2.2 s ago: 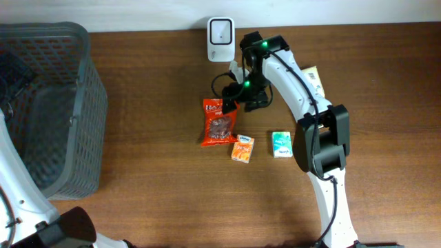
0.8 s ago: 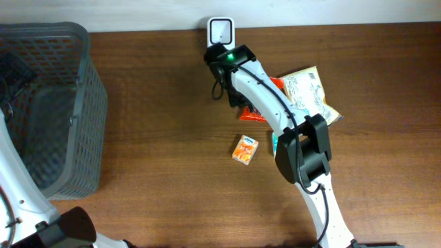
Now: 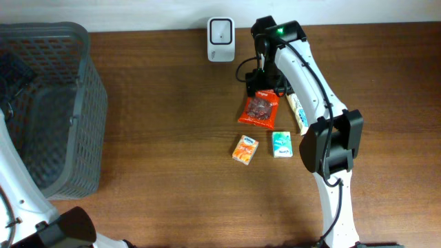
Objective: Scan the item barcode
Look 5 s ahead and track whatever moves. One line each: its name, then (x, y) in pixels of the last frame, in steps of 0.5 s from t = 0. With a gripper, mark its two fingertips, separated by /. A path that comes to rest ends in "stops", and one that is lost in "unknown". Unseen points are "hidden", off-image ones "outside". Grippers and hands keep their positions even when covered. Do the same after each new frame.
red snack bag: (261, 105) (246, 104) (234, 102) (234, 102) (234, 102) (230, 102) (216, 100) stops
pale yellow snack bag: (309, 100) (309, 100) (309, 100) (308, 100) (314, 96) (321, 93) (269, 101) (265, 103) (269, 103) (301, 79) (334, 99)
right gripper: (251, 94)/(283, 93) (236, 104)/(265, 105) (248, 105)/(276, 108) (316, 88)/(338, 94) (316, 97)/(320, 99) (306, 87)/(315, 87) (223, 104)/(247, 96) (226, 112)/(244, 106) (245, 115)/(255, 112) (312, 83)/(316, 87) (350, 98)/(364, 108)

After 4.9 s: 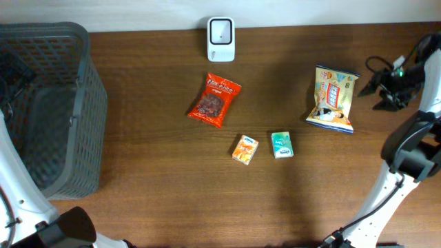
red snack bag: (214, 100) (214, 100) (214, 100) (214, 100) (214, 100) (214, 100) (214, 100) (223, 103) (232, 105) (234, 106) (225, 103)
pale yellow snack bag: (333, 99) (336, 99) (263, 51) (233, 34) (380, 62) (433, 132) stops
right gripper: (359, 94)/(374, 108) (327, 107)/(336, 107) (258, 66)/(265, 66) (226, 59)/(233, 59) (371, 63)/(378, 65) outside (304, 65)/(330, 76) (277, 83)/(300, 90) (250, 101)/(269, 103) (231, 109)/(245, 109) (222, 104)/(229, 105)

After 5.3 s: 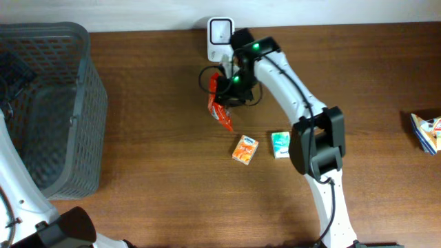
red snack bag: (220, 102) (232, 102) (255, 106) (243, 64) (215, 69) (203, 76) (202, 57) (213, 24) (223, 6) (216, 10) (215, 10)
right gripper: (216, 101)/(220, 103) (228, 96)/(239, 98) (250, 104)/(261, 104) (239, 68)/(244, 68) (215, 62)/(220, 65) (203, 77)/(211, 79) (203, 68)/(211, 66) (215, 34)/(220, 34) (224, 14)/(229, 14) (219, 18)/(224, 17) (219, 18)/(224, 17)

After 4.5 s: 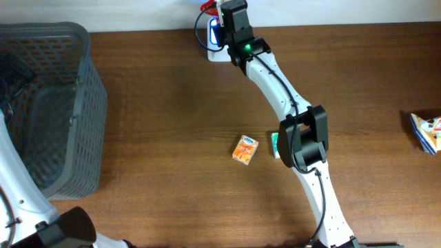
red snack bag: (216, 10) (215, 10) (214, 8) (304, 22) (385, 60) (424, 104) stops
teal tissue pack: (282, 145) (282, 145) (282, 145) (282, 145) (282, 145) (282, 145) (282, 145) (280, 143) (272, 133) (270, 117) (281, 124)
right gripper: (219, 18)/(224, 17) (219, 18)/(224, 17) (218, 17)/(223, 17) (300, 25)/(306, 25) (380, 58)/(386, 59) (399, 91)/(414, 101) (325, 98)/(353, 111) (260, 137)/(284, 132) (261, 127)/(277, 125) (269, 110)/(274, 113) (289, 118)/(300, 125)

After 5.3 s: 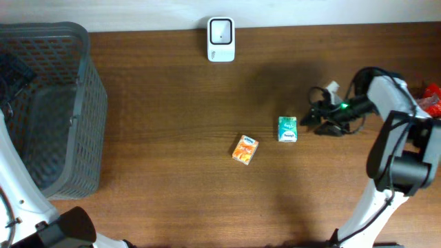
teal tissue pack: (287, 129) (283, 130) (269, 65) hidden hidden hidden hidden hidden hidden (373, 101) (375, 100)
right gripper: (302, 123)/(316, 132) (285, 128)/(293, 132) (266, 62)/(271, 64) (221, 42)/(228, 40) (231, 42)/(238, 40) (250, 41)/(257, 40) (268, 40)/(275, 40) (293, 51)/(300, 51) (322, 70)/(330, 70) (351, 89)/(360, 88) (363, 95)/(373, 95)

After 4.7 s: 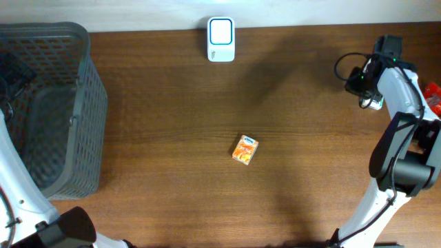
teal tissue pack: (373, 101) (376, 100) (380, 99) hidden (391, 99) stops
orange tissue pack: (245, 149) (245, 149) (245, 149) (245, 149) (245, 149) (245, 149) (263, 146) (285, 143) (294, 143) (289, 139) (272, 129)
right gripper: (362, 96)/(372, 96) (364, 94)/(373, 94) (365, 91)/(375, 93) (376, 105)/(387, 103) (301, 94)/(320, 112) (255, 133)/(272, 136) (259, 143)/(274, 143) (278, 143)/(291, 144) (285, 143)/(300, 143) (280, 137)/(294, 137) (270, 125)/(277, 127)

